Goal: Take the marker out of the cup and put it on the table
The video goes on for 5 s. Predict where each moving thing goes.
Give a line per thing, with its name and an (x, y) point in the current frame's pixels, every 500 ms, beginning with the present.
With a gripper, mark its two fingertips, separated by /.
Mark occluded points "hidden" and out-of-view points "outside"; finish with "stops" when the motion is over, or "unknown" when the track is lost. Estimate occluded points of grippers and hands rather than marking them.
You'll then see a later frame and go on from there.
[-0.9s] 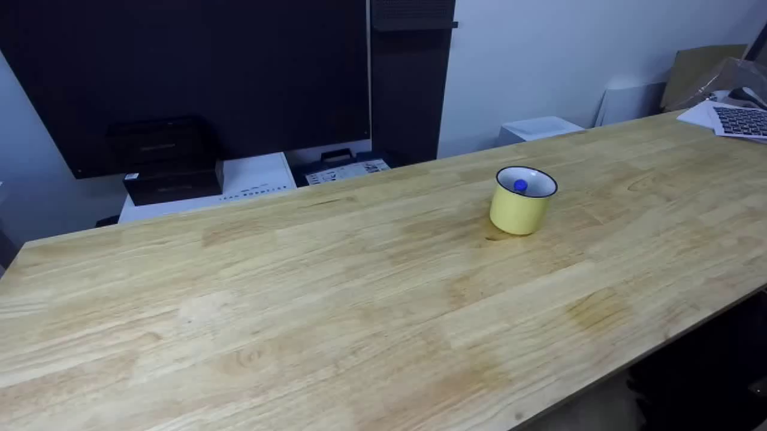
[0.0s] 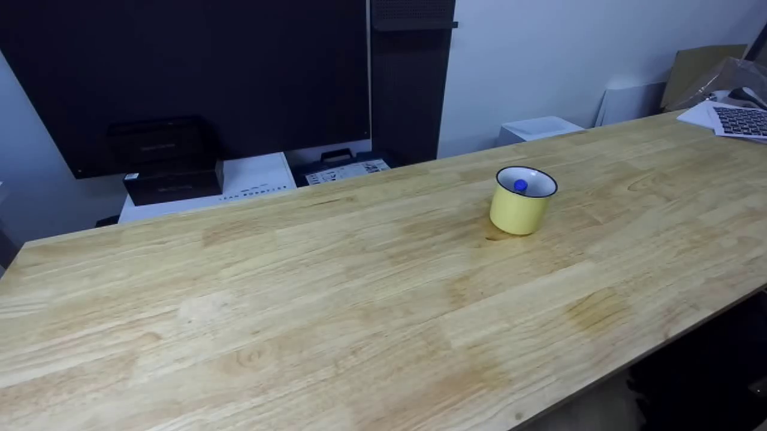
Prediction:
gripper: outside outside outside (546, 0)/(495, 2) (540, 63)/(488, 64) (528, 70)/(477, 71) (503, 120)/(454, 120) (525, 157)/(472, 156) (538, 170)/(482, 170) (546, 180)/(491, 180) (537, 196)/(506, 197)

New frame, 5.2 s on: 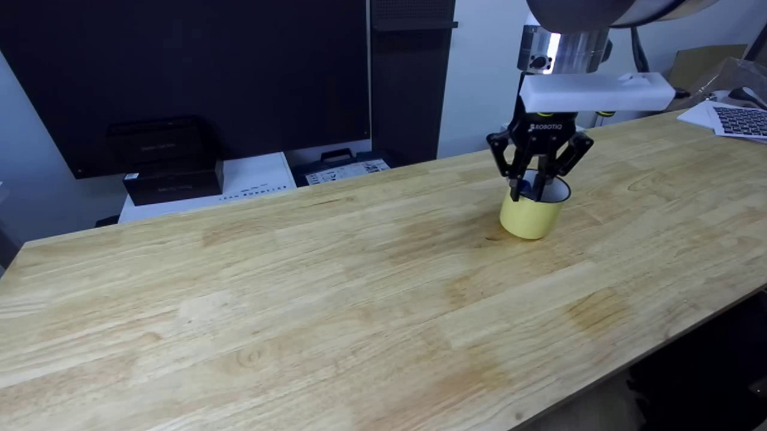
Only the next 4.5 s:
blue marker: (526, 201) (531, 200) (536, 187) (529, 166) (515, 149) (506, 143) (497, 162) (481, 196) (467, 221) (455, 237)
gripper: (534, 198)/(515, 198) (540, 200)/(526, 200) (546, 187)/(532, 187) (542, 164)/(527, 165) (526, 147)/(511, 151) (517, 139)/(503, 144) (514, 160)/(504, 167) (498, 202)/(490, 209) (494, 216)/(483, 227) (502, 203)/(477, 229)

